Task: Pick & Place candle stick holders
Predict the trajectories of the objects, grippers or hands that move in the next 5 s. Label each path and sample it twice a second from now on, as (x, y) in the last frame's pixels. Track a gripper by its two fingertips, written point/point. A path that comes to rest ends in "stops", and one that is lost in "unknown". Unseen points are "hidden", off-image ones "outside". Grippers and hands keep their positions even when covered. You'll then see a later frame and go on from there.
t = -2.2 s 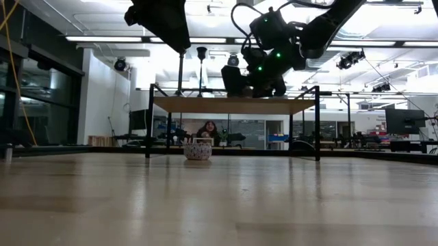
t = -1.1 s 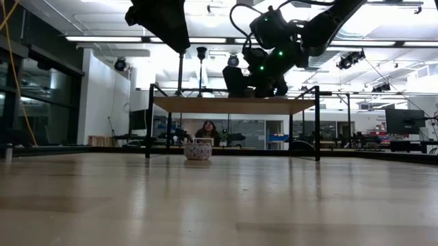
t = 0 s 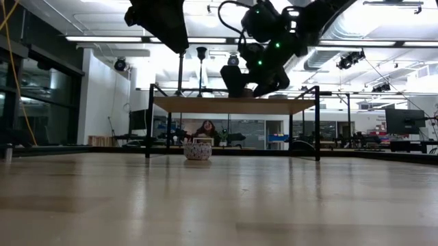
robot's left gripper: (180, 53)/(186, 50) (180, 53)/(186, 50) (180, 53)/(186, 50) (179, 54)/(186, 50) (178, 59)/(185, 56) (184, 70)/(192, 66) (190, 114)/(199, 110) (179, 131)/(185, 132) (189, 137)/(192, 140) (191, 139)/(191, 144) (191, 138)/(190, 143)
robot's right gripper: (229, 98)/(250, 97) (234, 90)/(255, 88) (248, 50)/(269, 56) (273, 27)/(290, 45) (286, 41)/(299, 66) (293, 58)/(301, 86) (298, 55)/(301, 82) (305, 68)/(306, 92) (295, 80)/(305, 99) (292, 85)/(305, 102) (293, 87)/(307, 103)

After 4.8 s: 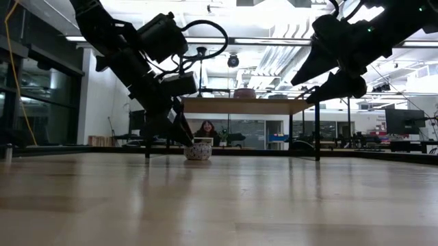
white speckled terrazzo candle holder: (198, 151) (198, 151) (197, 151) (195, 151) (203, 142) (217, 125) (231, 108) (229, 106) (227, 105) (226, 103) (225, 103)
robot's left gripper: (191, 138)/(190, 144) (189, 138)/(189, 144) (190, 141)/(188, 147) (189, 143)/(188, 149) (189, 145)/(188, 148) (194, 146)/(194, 146) (224, 104)/(224, 104) (224, 98)/(224, 98) stops
robot's right gripper: (292, 85)/(306, 102) (293, 87)/(306, 103) (293, 87)/(306, 103) (293, 87)/(306, 103) (293, 87)/(306, 103) (293, 86)/(306, 103) (288, 80)/(303, 108) (279, 64)/(301, 84) (248, 89)/(275, 105) (236, 84)/(263, 104) (233, 84)/(257, 103)

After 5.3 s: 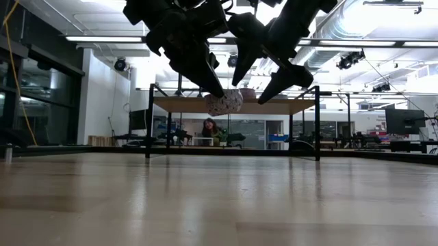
white speckled terrazzo candle holder: (224, 103) (223, 106) (226, 104) (231, 98) (238, 91) (241, 89) (243, 88) (245, 87) (246, 85) stops
robot's left gripper: (222, 97)/(222, 97) (222, 98)/(222, 98) (221, 98)/(221, 98) (233, 83)/(233, 83) (235, 81)/(235, 81) (239, 78)/(239, 78) (244, 72)/(244, 72) (246, 71)/(246, 71) (251, 66)/(251, 66) stops
robot's right gripper: (232, 85)/(256, 104) (235, 86)/(256, 102) (263, 68)/(271, 76) (263, 74)/(266, 81) (257, 68)/(254, 77) (250, 79)/(249, 87) (241, 79)/(242, 87) (245, 82)/(245, 90) (244, 85)/(244, 91) (240, 83)/(243, 91) (244, 87)/(245, 92)

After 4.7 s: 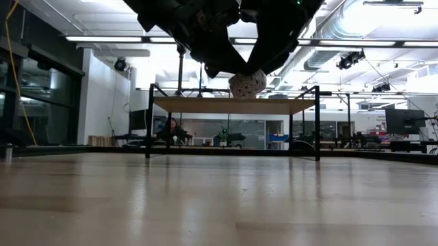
white speckled terrazzo candle holder: (248, 84) (248, 83) (250, 81) (257, 70) (253, 77) (253, 75) (251, 76) stops
robot's left gripper: (252, 66)/(252, 66) (253, 65)/(253, 65) (254, 64)/(254, 64) (261, 53)/(261, 53) (254, 63)/(254, 63) (255, 62)/(255, 62) (253, 65)/(253, 65) stops
robot's right gripper: (244, 86)/(247, 93) (244, 87)/(245, 92) (254, 88)/(247, 93) (260, 99)/(249, 102) (254, 82)/(248, 90) (251, 82)/(247, 90) (250, 80)/(247, 87) (249, 79)/(246, 85) (247, 79)/(244, 84) (248, 79)/(241, 81) (249, 78)/(239, 78)

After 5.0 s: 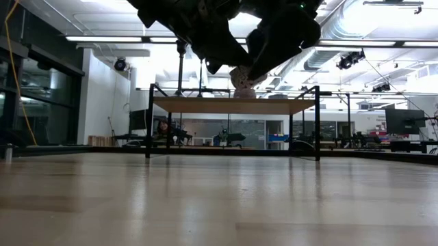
white speckled terrazzo candle holder: (248, 75) (248, 75) (250, 76) (251, 77) (252, 77) (260, 83) (275, 71) (283, 67) (283, 75) (281, 84) (280, 89)
robot's left gripper: (251, 65)/(251, 65) (251, 65)/(251, 65) (251, 65)/(251, 65) (251, 66)/(251, 64) (250, 66)/(249, 59) (230, 64)/(231, 59) (223, 71)/(224, 67) (227, 67)/(230, 62) stops
robot's right gripper: (249, 78)/(239, 78) (248, 77)/(240, 78) (248, 77)/(240, 78) (248, 77)/(241, 79) (252, 80)/(245, 82) (256, 87)/(254, 89) (271, 76)/(277, 75) (273, 71)/(290, 68) (273, 84)/(292, 82) (270, 92)/(290, 89) (270, 91)/(291, 89)

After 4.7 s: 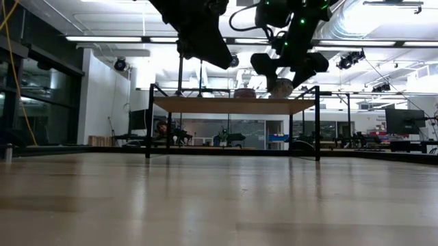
robot's left gripper: (227, 67)/(231, 61) (227, 67)/(231, 61) (227, 67)/(231, 61) (227, 67)/(231, 62) (227, 67)/(231, 62) (227, 68)/(231, 62) (226, 68)/(230, 62) (226, 66)/(230, 60) (224, 22)/(227, 11) outside outside
robot's right gripper: (270, 91)/(291, 90) (270, 92)/(291, 90) (270, 95)/(290, 91) (270, 102)/(290, 99) (268, 101)/(288, 98) (269, 102)/(287, 98) (269, 96)/(291, 94) (277, 60)/(298, 64) (293, 24)/(308, 36) (315, 5)/(323, 24) (322, 5)/(324, 35)

